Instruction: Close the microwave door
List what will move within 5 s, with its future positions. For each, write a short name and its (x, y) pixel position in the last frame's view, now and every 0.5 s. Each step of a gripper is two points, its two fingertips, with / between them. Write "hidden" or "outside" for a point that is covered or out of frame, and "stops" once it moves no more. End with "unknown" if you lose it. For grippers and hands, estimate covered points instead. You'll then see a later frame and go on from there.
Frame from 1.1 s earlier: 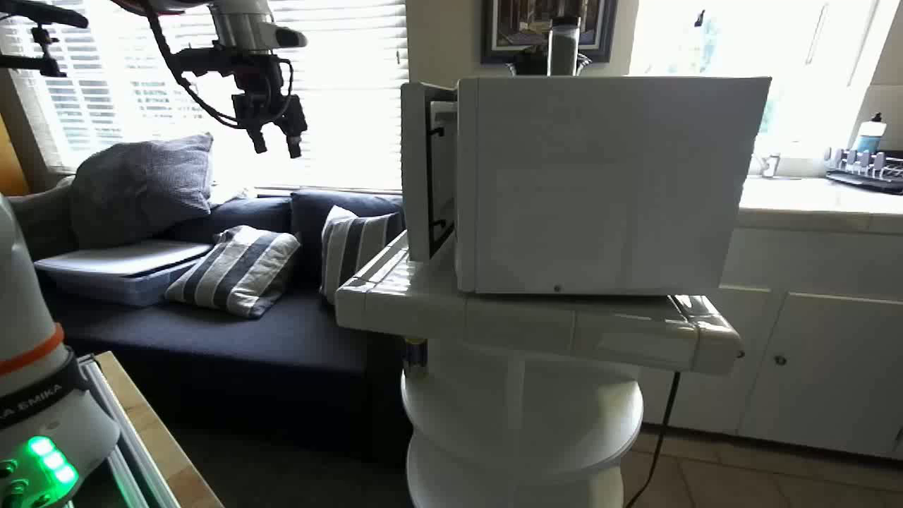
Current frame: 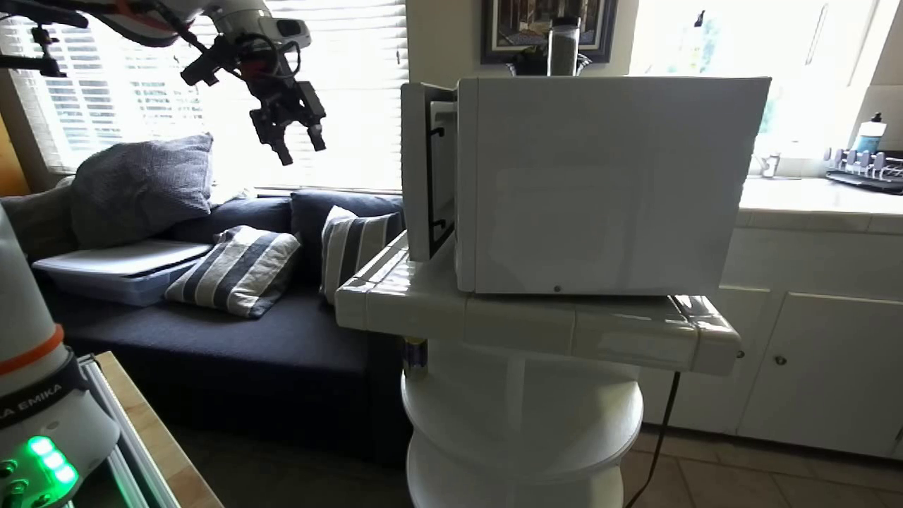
white microwave door: (429, 167) (429, 167) (429, 167) (429, 167) (429, 167) (430, 167) (434, 168) (442, 171) (450, 174) (459, 178) (463, 179)
gripper: (322, 151)/(291, 165) (350, 144)/(333, 167) (370, 152)/(369, 154) (388, 160)/(388, 161) (396, 176)/(395, 176) (404, 177)/(403, 178) (414, 173)/(413, 174) (425, 177)/(425, 177) (439, 172)/(439, 173) (446, 172)/(446, 173) (452, 174)/(452, 174)

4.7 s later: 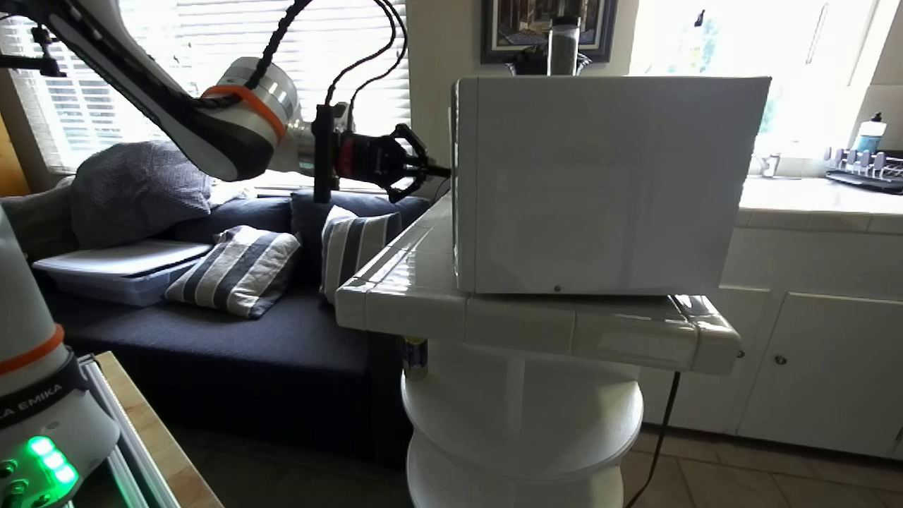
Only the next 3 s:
gripper: (449, 172)/(449, 173) (451, 178)/(451, 178) (428, 210)/(428, 210) (381, 217)/(374, 224) (338, 177)/(314, 187) (333, 153)/(307, 154) (333, 129)/(306, 128)

